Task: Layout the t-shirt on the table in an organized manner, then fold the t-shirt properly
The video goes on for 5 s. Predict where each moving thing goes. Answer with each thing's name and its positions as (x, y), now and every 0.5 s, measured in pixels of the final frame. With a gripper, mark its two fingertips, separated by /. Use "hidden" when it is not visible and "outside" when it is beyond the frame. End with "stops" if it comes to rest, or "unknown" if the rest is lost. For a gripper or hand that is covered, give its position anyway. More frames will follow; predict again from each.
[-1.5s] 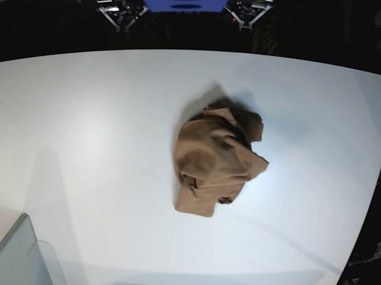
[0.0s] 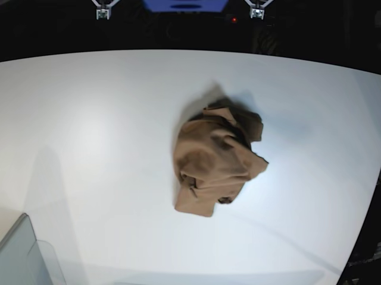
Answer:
brown t-shirt: (217, 158) (217, 158) (217, 158) (217, 158) (217, 158) (217, 158) (213, 159) (205, 162) (190, 165) (183, 156) (183, 153)
robot's left gripper: (249, 0)/(248, 0) (255, 19)/(255, 19) (258, 51)/(258, 51) (267, 75)/(254, 74) (315, 82)/(293, 83) (316, 87)/(294, 87) (317, 91)/(295, 92) (323, 89)/(301, 91) (329, 98)/(307, 100) (269, 126)/(246, 125) (235, 147)/(214, 147)
robot's right gripper: outside (91, 27)/(91, 27) (113, 64)/(112, 64) (209, 65)/(196, 72) (242, 93)/(228, 102) (232, 108)/(216, 116) (220, 111)/(218, 111) (219, 148)/(217, 149) (157, 179)/(155, 179) (139, 153)/(138, 153) (136, 135)/(135, 135)

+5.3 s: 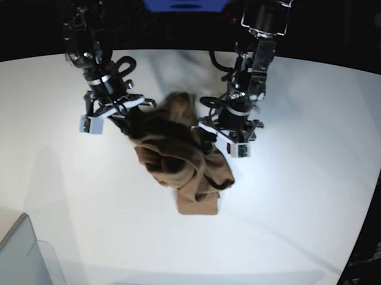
brown t-shirt: (183, 153) (191, 151) (207, 145) (227, 133) (230, 129) (231, 127) (232, 127) (232, 127) (232, 127) (218, 137) (204, 148)
robot's left gripper: (224, 149)/(205, 149) (215, 134)/(214, 133) (280, 144)/(279, 144) (286, 119)/(285, 119) (285, 111)/(284, 111) (283, 99)/(282, 99) (283, 98)/(282, 98) (283, 98)/(282, 98) (283, 98)/(282, 98) (284, 96)/(283, 96) (322, 131)/(321, 132)
robot's right gripper: (135, 133)/(134, 133) (137, 122)/(135, 122) (118, 134)/(117, 133) (141, 107)/(140, 106) (103, 125)/(88, 120) (225, 141)/(206, 148) (252, 135)/(236, 143) (238, 148)/(222, 153) (234, 142)/(218, 147) (222, 154)/(221, 154) (116, 172)/(115, 171)

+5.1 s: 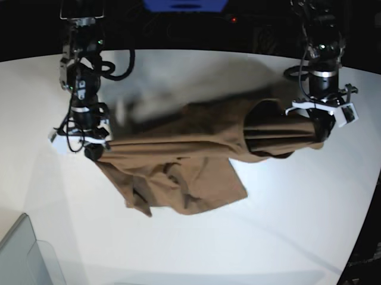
brown t-shirt: (201, 150) (194, 144) (192, 145) (201, 150) (208, 149) (208, 148) (207, 147) (207, 147) (202, 144) (205, 139) (212, 133)
robot's left gripper: (321, 137)/(320, 137) (299, 111)/(298, 111) (304, 119)/(304, 120) (337, 180)/(336, 181) (354, 166)/(339, 176) (327, 112)/(314, 123) (312, 117)/(311, 118) (313, 110)/(312, 111) (320, 115)/(320, 116) (360, 114)/(359, 115) (351, 93)/(350, 93)
robot's right gripper: (96, 159)/(95, 158) (100, 119)/(99, 118) (75, 136)/(75, 135) (147, 123)/(146, 122) (179, 102)/(171, 101) (132, 130)/(121, 127) (107, 144)/(96, 138) (106, 141)/(102, 140) (86, 136)/(86, 136) (94, 102)/(93, 102) (91, 102)/(90, 101)

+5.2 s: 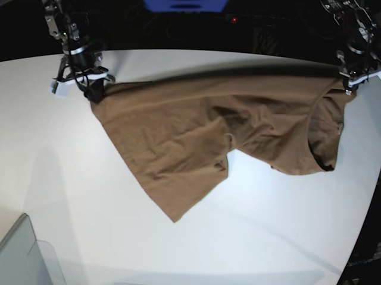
brown t-shirt: (214, 131) (214, 130) (214, 130) (213, 130) (211, 131) (194, 131) (180, 125) stops
robot's left gripper: (351, 91)/(351, 91) (350, 90)/(350, 91) (347, 89)/(347, 89) (347, 89)/(346, 89) (346, 89)/(346, 89) (327, 105)/(327, 105) (303, 149)/(303, 149) (310, 128)/(293, 141) (282, 93)/(262, 103) (271, 125)/(250, 133) (242, 164)/(219, 170)
robot's right gripper: (98, 100)/(95, 98) (98, 123)/(91, 120) (153, 167)/(141, 167) (166, 173)/(153, 177) (146, 178)/(140, 179) (97, 161)/(96, 161) (83, 154)/(82, 153) (69, 153)/(56, 148) (78, 118)/(65, 114) (79, 113)/(66, 109) (75, 110)/(62, 106)

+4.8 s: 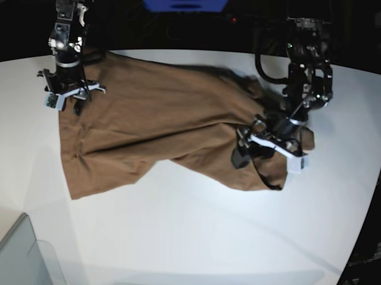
brown t-shirt: (177, 124) (177, 124) (177, 124) (176, 124) (171, 125) (165, 126) (158, 126) (158, 126) (158, 126) (158, 122) (168, 124)
robot's left gripper: (259, 156)/(236, 162) (253, 142)/(230, 147) (296, 93)/(277, 104) (285, 118)/(274, 126) (252, 157)/(251, 158) (208, 168)/(198, 166) (229, 155)/(205, 155) (228, 139)/(205, 140) (212, 141)/(202, 142) (232, 141)/(231, 141) (269, 108)/(268, 108)
robot's right gripper: (79, 112)/(65, 108) (69, 107)/(56, 103) (70, 107)/(58, 102) (71, 104)/(58, 99) (68, 108)/(56, 103) (65, 106)/(53, 101) (66, 105)/(53, 101) (66, 105)/(54, 101) (64, 97)/(51, 92) (68, 85)/(55, 82) (74, 84)/(61, 81)

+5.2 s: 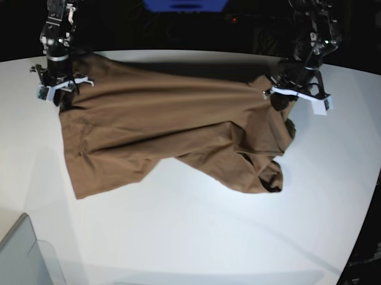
brown t-shirt: (171, 125) (176, 132) (177, 129) (177, 126) (184, 132) (204, 147) (224, 185) (232, 221) (225, 207) (211, 205) (198, 204)
robot's left gripper: (277, 108)/(276, 108) (278, 118)/(278, 118) (280, 107)/(279, 108) (281, 109)/(280, 110) (284, 112)/(283, 112) (322, 159)/(321, 159) (355, 221)/(354, 221) outside outside (327, 269)/(326, 269) (303, 267)/(287, 272)
robot's right gripper: (70, 98)/(63, 96) (64, 129)/(63, 129) (67, 113)/(56, 111) (86, 74)/(71, 70) (97, 70)/(95, 70) (96, 116)/(94, 116) (89, 190)/(87, 189) (74, 237)/(72, 237) (65, 231)/(63, 231) (90, 254)/(88, 254) (92, 249)/(87, 247)

